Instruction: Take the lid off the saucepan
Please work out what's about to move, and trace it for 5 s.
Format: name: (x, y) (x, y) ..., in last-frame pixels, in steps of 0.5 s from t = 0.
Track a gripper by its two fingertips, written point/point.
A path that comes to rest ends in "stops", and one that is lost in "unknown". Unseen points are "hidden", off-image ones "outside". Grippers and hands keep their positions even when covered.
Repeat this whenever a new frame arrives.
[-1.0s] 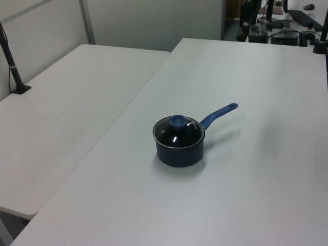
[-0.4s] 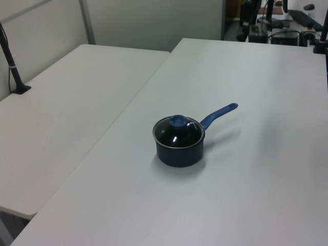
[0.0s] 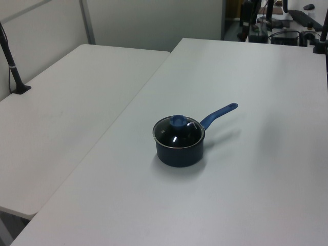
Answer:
glass lid with blue knob: (179, 131) (179, 131) (179, 131) (179, 131) (179, 131) (176, 131) (185, 105) (245, 66) (260, 94) (254, 104) (252, 105)
gripper: (252, 25)/(246, 33) (233, 43)/(232, 53) (200, 88)/(195, 102) (182, 108)/(171, 120) (181, 116)/(170, 130) (178, 121)/(171, 130) (186, 94)/(179, 104) (240, 54)/(242, 64) (256, 86)/(258, 94) (252, 93)/(252, 102) (252, 79)/(248, 93)

